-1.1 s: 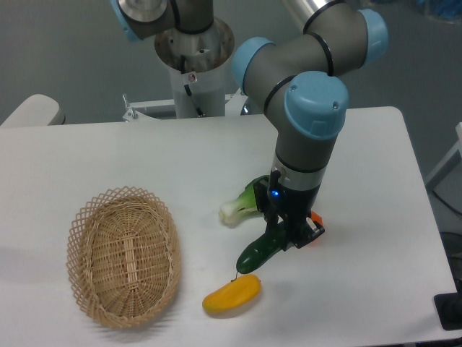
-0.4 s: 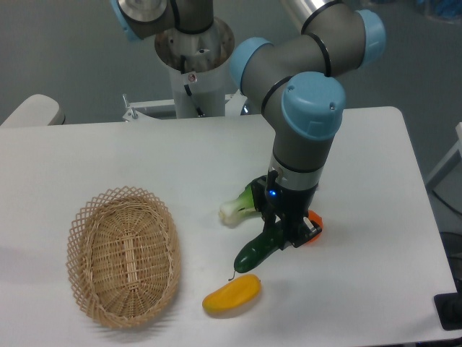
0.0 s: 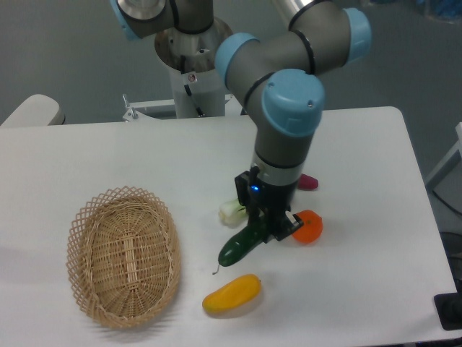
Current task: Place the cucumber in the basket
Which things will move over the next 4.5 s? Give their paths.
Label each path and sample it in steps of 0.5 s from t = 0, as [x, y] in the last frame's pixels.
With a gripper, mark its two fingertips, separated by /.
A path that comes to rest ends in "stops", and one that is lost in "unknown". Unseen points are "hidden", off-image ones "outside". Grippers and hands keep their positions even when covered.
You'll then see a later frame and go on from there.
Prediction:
dark green cucumber: [253, 232] [206, 228] [151, 231] [142, 238] [132, 245] [125, 252] [129, 257] stops
gripper: [265, 237]/[263, 236] [215, 225]/[213, 224] [157, 226]/[155, 225] [139, 230]/[137, 229] [130, 245]/[127, 244] [132, 249]/[125, 246] [149, 258]/[116, 242] [209, 280]/[170, 264] [309, 276]/[272, 247] [372, 252]/[339, 217]

